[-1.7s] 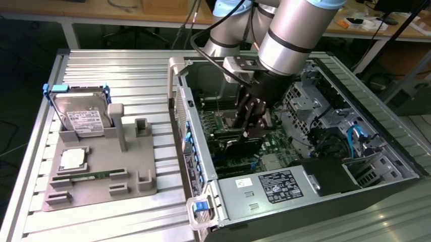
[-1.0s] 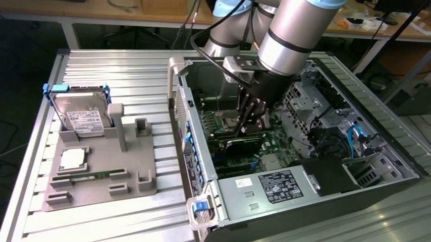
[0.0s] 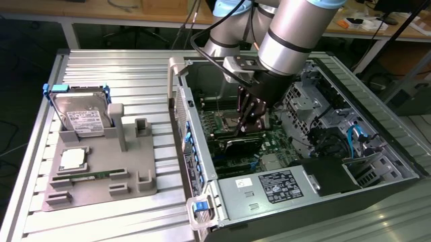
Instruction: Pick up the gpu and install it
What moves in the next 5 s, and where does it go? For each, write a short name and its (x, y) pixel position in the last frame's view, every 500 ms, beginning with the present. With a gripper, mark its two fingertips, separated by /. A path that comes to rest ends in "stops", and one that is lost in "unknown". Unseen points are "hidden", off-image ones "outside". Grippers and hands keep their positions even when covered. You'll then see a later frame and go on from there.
gripper: (240, 134)/(240, 134) (240, 134)/(240, 134) (239, 134)/(239, 134) (233, 133)/(233, 133) (224, 132)/(224, 132) (220, 133)/(220, 133) (215, 134)/(215, 134) (218, 133)/(218, 133) (216, 128)/(216, 128) stops

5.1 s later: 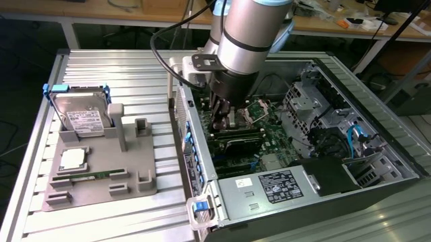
gripper: (214, 131)/(214, 131) (212, 132)/(212, 133) (209, 134)/(210, 134) (209, 135)/(209, 135) (208, 136)/(208, 136) (208, 136)/(208, 136) (207, 136)/(207, 136) (205, 136)/(205, 136) stops

